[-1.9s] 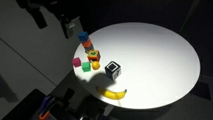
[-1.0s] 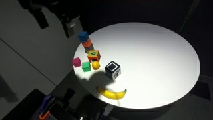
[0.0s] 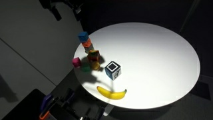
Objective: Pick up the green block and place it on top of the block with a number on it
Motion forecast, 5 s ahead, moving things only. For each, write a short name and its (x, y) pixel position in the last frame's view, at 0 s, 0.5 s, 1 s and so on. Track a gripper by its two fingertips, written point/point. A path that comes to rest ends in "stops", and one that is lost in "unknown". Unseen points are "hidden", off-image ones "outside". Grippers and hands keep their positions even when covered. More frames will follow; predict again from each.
gripper: (79, 21)/(61, 21) (82, 20)/(64, 21) (82, 20)/(64, 21) (82, 22)/(65, 23) (84, 26)/(68, 27) (85, 34)/(71, 34) (87, 37)/(74, 37) (87, 39)/(74, 39) (87, 39)/(74, 39) (85, 44)/(72, 44) (86, 49)/(74, 50)

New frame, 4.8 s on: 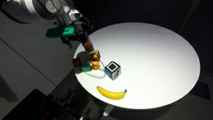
gripper: (85, 48)/(73, 48) (86, 52)/(74, 53) (86, 57)/(75, 58) (87, 60)/(76, 61) (89, 61)/(78, 63) (89, 62)/(78, 64) (89, 63)/(78, 65) (90, 64)/(79, 66) (88, 66)/(82, 67) (88, 64)/(82, 65) (89, 61)/(83, 62)

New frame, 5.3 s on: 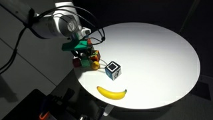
green block: (86, 62) (89, 57) (91, 54) (92, 52) stops
gripper: (89, 60)/(83, 61) (91, 56)/(85, 56) (95, 53)/(89, 53) (95, 51)/(89, 51) (95, 49)/(89, 49) (95, 50)/(89, 50) (95, 51)/(89, 51) (96, 50)/(87, 50) (97, 49)/(86, 49) (95, 46)/(84, 46) (93, 45)/(82, 45)

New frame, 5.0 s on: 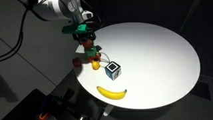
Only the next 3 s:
gripper: (93, 45)/(82, 45) (90, 44)/(79, 44) (87, 44)/(75, 45) (82, 44)/(69, 45) (79, 43)/(66, 44) (78, 43)/(65, 43) (73, 43)/(60, 42)

